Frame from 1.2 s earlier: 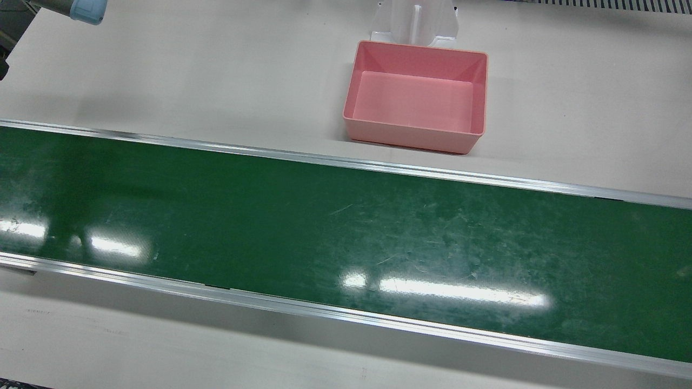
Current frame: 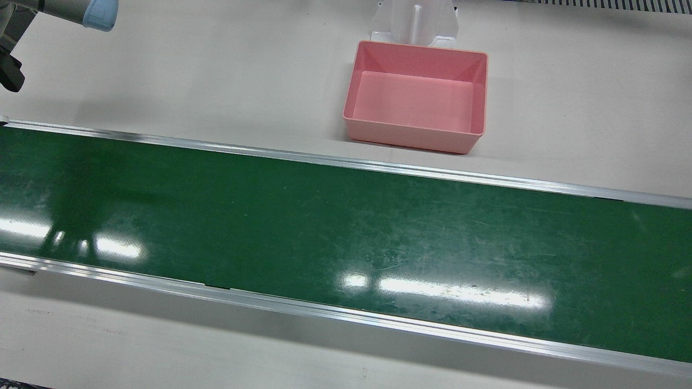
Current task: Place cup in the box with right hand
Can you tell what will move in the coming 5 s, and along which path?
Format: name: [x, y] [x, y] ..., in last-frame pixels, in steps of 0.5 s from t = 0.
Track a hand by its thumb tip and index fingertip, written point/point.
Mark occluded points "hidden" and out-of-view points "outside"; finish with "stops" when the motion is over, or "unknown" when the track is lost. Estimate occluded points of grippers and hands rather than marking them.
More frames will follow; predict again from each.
light blue plastic cup: hidden hidden hidden [610, 263] [536, 253] [462, 242] [388, 232] [308, 221] [225, 210] [143, 199] [98, 183]
white five-fingered robot hand: outside outside outside [64, 139]/[20, 240] [68, 140]/[25, 241] [82, 146]/[42, 245] [96, 153]/[59, 249] [105, 155]/[69, 247] [112, 155]/[78, 245] [119, 155]/[87, 242] [116, 159]/[90, 221]

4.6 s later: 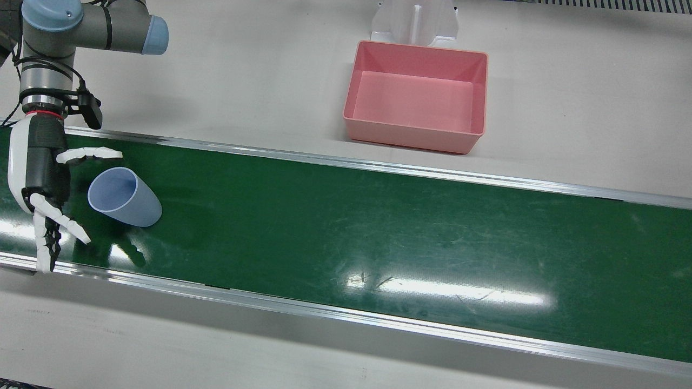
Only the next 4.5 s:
light blue plastic cup: [124, 197] [90, 179] [77, 155] [180, 99] [283, 44] [349, 42] [391, 73] [391, 85] [390, 96] [389, 107]
white five-fingered robot hand: [121, 155]/[89, 241] [114, 160]/[91, 215] [123, 155]/[109, 183] [216, 96]/[215, 118] [310, 36]/[320, 52] [382, 10]/[397, 32] [441, 6]/[454, 41] [335, 42]/[328, 96] [229, 77]/[202, 151] [122, 112]/[76, 205]

